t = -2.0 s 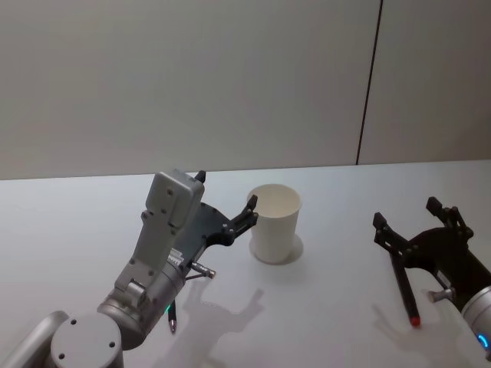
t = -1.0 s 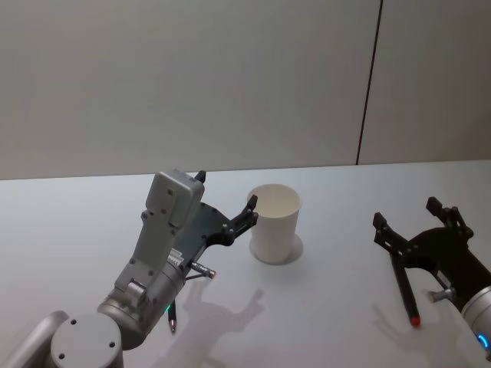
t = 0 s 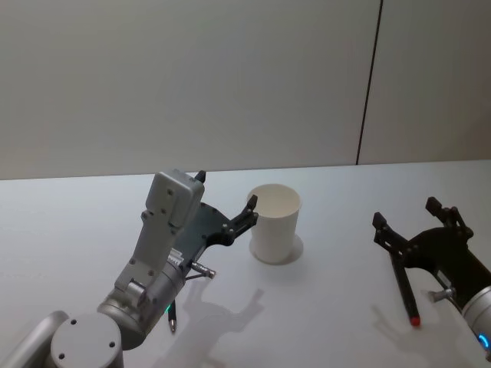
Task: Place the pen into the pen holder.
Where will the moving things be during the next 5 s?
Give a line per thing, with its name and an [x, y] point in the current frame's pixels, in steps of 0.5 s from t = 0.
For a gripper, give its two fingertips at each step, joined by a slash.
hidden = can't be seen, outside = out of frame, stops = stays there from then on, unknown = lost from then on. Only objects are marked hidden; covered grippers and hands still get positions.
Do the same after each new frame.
robot's right gripper: [376, 219]/[427, 203] [373, 223]/[422, 210] [374, 226]/[423, 216] [376, 228]/[425, 221] [382, 235]/[429, 230] [385, 239]/[431, 237] [376, 241]/[422, 238] [371, 248]/[415, 246] [368, 254]/[409, 251] [372, 258]/[394, 256] [376, 261]/[383, 260]

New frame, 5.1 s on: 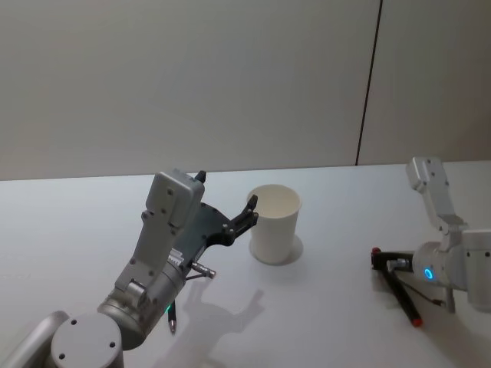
black marker with red ends: [397, 287] [395, 270] [396, 242] [393, 213] [389, 185] [367, 160] [342, 144] [313, 142] [293, 145] [281, 149] [269, 186]
robot's right gripper: [375, 260]/[383, 260] [374, 241]/[381, 240] [376, 210]/[383, 208] [373, 177]/[381, 174] [368, 149]/[376, 145] [350, 122]/[359, 118] [321, 105]/[330, 100] [290, 109]/[299, 104] [275, 110]/[283, 106] [268, 114]/[276, 111] [247, 121]/[266, 112]

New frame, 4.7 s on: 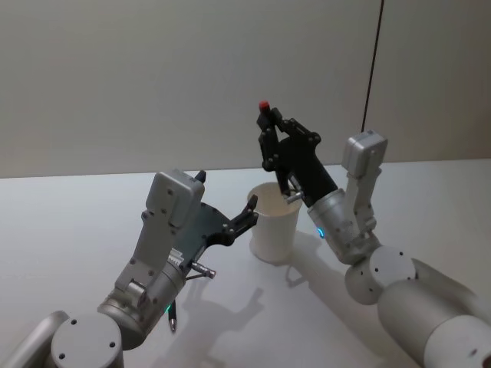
black marker with red ends: [275, 151] [265, 210] [268, 216] [272, 222] stops
robot's left gripper: [202, 177]/[250, 201] [202, 177]/[250, 201] [202, 177]/[250, 201] [202, 177]/[250, 201] [202, 177]/[250, 201] [202, 177]/[250, 201] [202, 177]/[250, 201] [202, 177]/[250, 201] [202, 177]/[250, 201] [199, 177]/[248, 201] [186, 190]/[236, 208]
robot's right gripper: [261, 117]/[269, 113] [241, 124]/[267, 111] [238, 131]/[281, 110] [253, 132]/[296, 112] [274, 139]/[318, 120] [301, 152]/[346, 133] [330, 174]/[377, 155] [358, 197]/[406, 179] [376, 212]/[425, 196] [382, 217]/[431, 200] [383, 218]/[433, 202]

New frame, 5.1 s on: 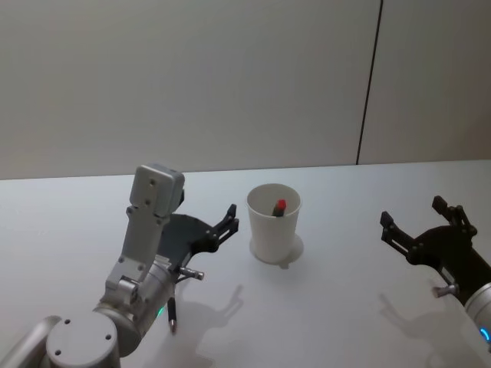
black and clear ballpoint pen: [171, 295] [171, 295] [171, 295] [171, 295] [171, 295] [171, 295] [171, 295] [169, 295] [167, 295] [166, 287] [153, 256]
robot's left gripper: [181, 195]/[230, 212] [153, 225]/[203, 236] [135, 257]/[185, 265] [127, 284]/[177, 289] [130, 288]/[179, 294] [136, 287]/[184, 295] [142, 291]/[183, 298] [155, 300]/[173, 303] [159, 304]/[170, 306] [157, 296]/[164, 297] [144, 267]/[152, 267]

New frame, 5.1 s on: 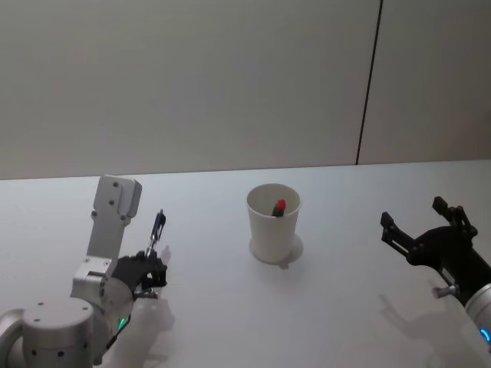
black and clear ballpoint pen: [150, 250] [150, 210] [168, 174] [205, 157] [246, 162] [290, 181] [333, 200] [338, 203] stops
robot's left gripper: [142, 260]/[150, 261] [140, 222]/[148, 224] [159, 185]/[167, 187] [190, 167]/[198, 171] [235, 171]/[242, 176] [286, 192]/[292, 199] [311, 209]/[316, 217] [316, 212]/[321, 220] stops

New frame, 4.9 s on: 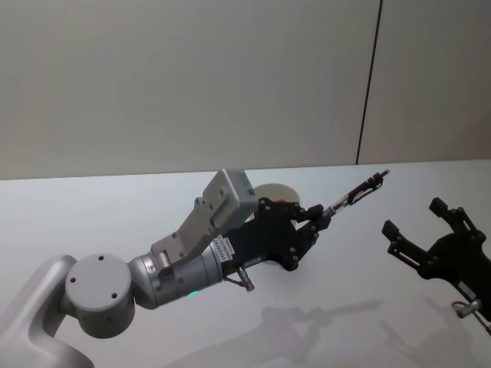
robot's right gripper: [386, 227]/[432, 204] [391, 228]/[430, 206] [393, 219]/[420, 202] [395, 209]/[409, 199] [379, 203]/[387, 196] [360, 198]/[366, 192] [356, 195]/[361, 189] [357, 190]/[361, 186] [362, 185]/[363, 183] [366, 181]/[367, 180] [368, 177]/[369, 176]

